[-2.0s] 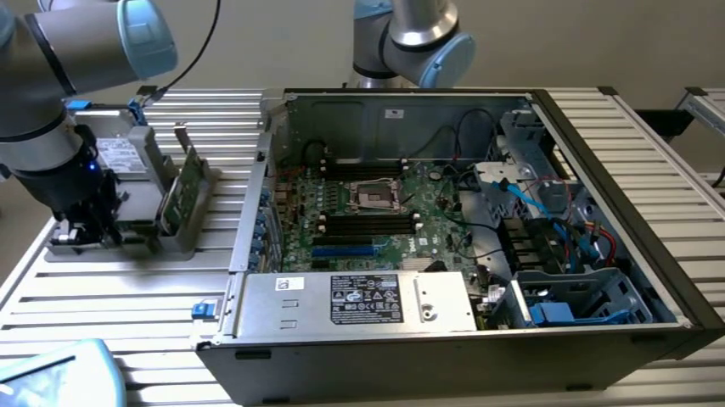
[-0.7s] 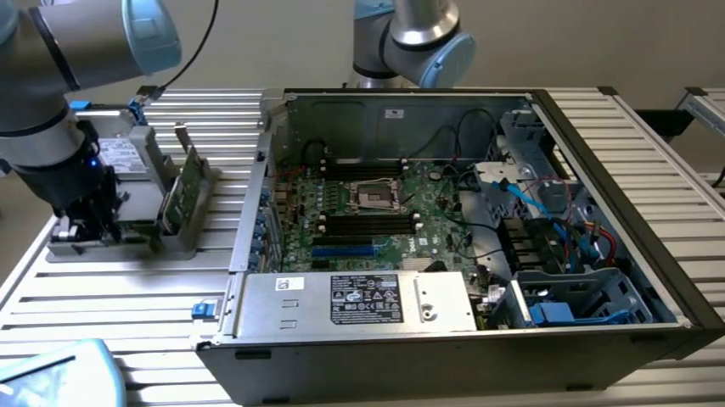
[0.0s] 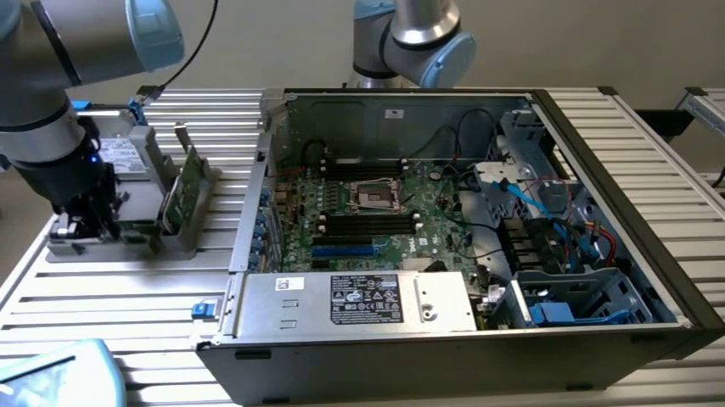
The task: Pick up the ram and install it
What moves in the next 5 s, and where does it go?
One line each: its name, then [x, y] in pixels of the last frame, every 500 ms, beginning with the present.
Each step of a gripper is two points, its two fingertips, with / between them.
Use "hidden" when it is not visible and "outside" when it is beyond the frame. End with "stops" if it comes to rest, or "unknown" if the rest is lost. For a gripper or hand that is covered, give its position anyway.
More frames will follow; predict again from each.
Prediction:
green RAM stick: [100, 240] [97, 237] [94, 234] [92, 231] [89, 227] [86, 221] [82, 211] [78, 202] [75, 193] [79, 184] [82, 176]
gripper: [109, 235]/[108, 236] [107, 233]/[106, 235] [105, 231]/[104, 233] [102, 228]/[101, 229] [100, 224]/[100, 226] [98, 219]/[97, 220] [93, 209]/[92, 211] [90, 199]/[89, 201] [92, 190]/[91, 192] [96, 182]/[95, 184] [101, 173]/[100, 175]

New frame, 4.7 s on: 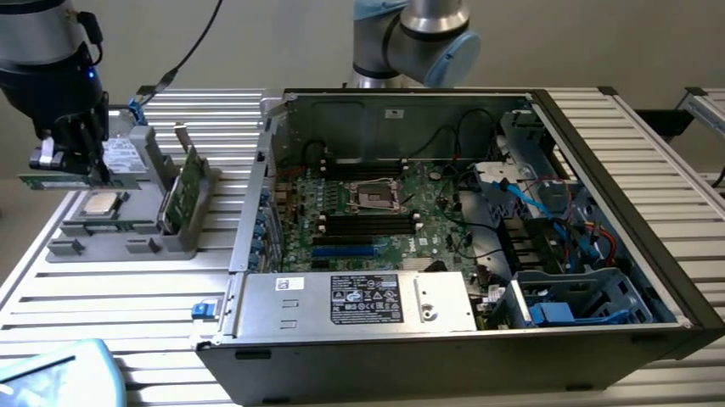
green RAM stick: [80, 181] [83, 172] [87, 164] [92, 154] [98, 142] [108, 129] [118, 115] [136, 108] [156, 104] [172, 102] [198, 101]
gripper: [98, 178]/[97, 180] [103, 170]/[102, 171] [108, 161]/[107, 163] [114, 152]/[113, 154] [121, 140]/[120, 142] [129, 126]/[128, 128] [142, 112]/[141, 114] [159, 103]/[159, 105] [180, 100]/[179, 102] [200, 98]/[200, 100] [222, 97]/[221, 99]

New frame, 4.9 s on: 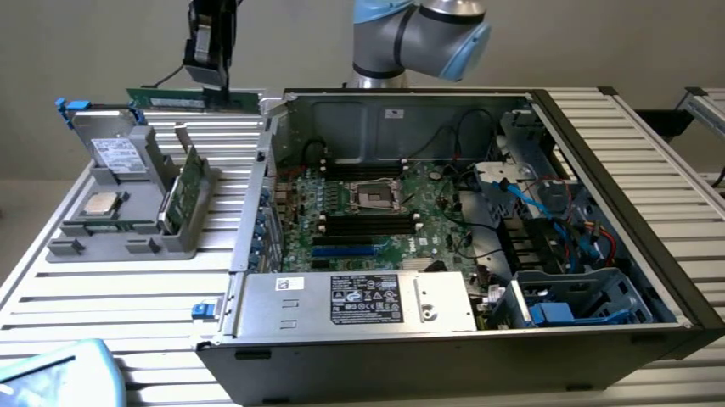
green RAM stick: [194, 101] [214, 101] [235, 103] [257, 104] [278, 104] [300, 103] [321, 103] [343, 102] [365, 101] [375, 105] [383, 110]
gripper: [217, 97]/[217, 99] [239, 98]/[238, 100] [259, 100]/[259, 102] [281, 102]/[280, 103] [302, 102]/[302, 103] [323, 100]/[323, 102] [344, 99]/[344, 101] [365, 96]/[365, 98] [386, 97]/[386, 99] [402, 103]/[402, 105] [403, 106]/[403, 108]

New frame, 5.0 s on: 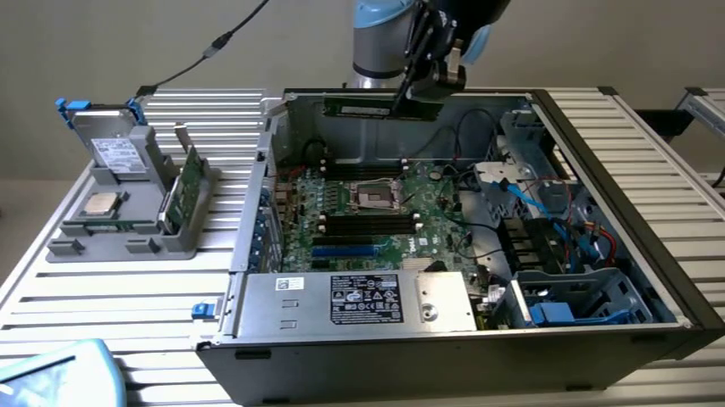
green RAM stick: [383, 110] [383, 114] [383, 118] [382, 123] [382, 127] [382, 131] [382, 135] [381, 138] [379, 141] stops
gripper: [403, 106]/[403, 108] [404, 110]/[404, 112] [403, 114]/[403, 116] [402, 119]/[402, 121] [402, 125]/[403, 127] [401, 130]/[402, 132] [401, 133]/[402, 134] [400, 135]/[401, 137] [398, 138]/[398, 139] stops

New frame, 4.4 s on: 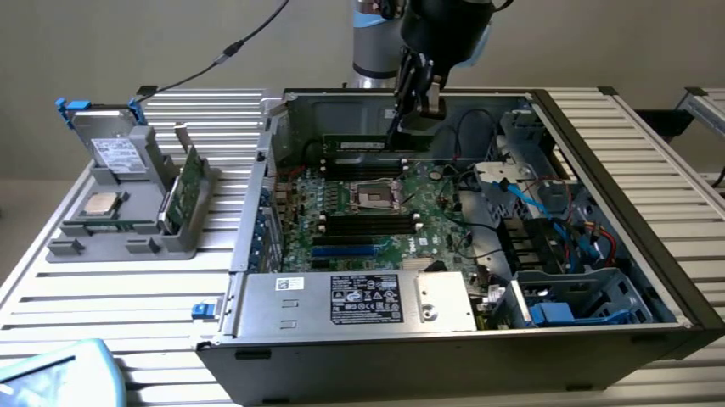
green RAM stick: [377, 144] [377, 144] [377, 144] [377, 144] [377, 149] [376, 154] [376, 159] [375, 164] [375, 168] [374, 171] [374, 174]
gripper: [396, 140]/[397, 141] [396, 140]/[397, 141] [396, 140]/[397, 141] [396, 140]/[397, 141] [395, 144]/[395, 146] [394, 149]/[394, 151] [393, 155]/[393, 157] [393, 160]/[393, 162] [392, 165]/[392, 167] [392, 169]/[392, 171] [392, 172]/[392, 174]

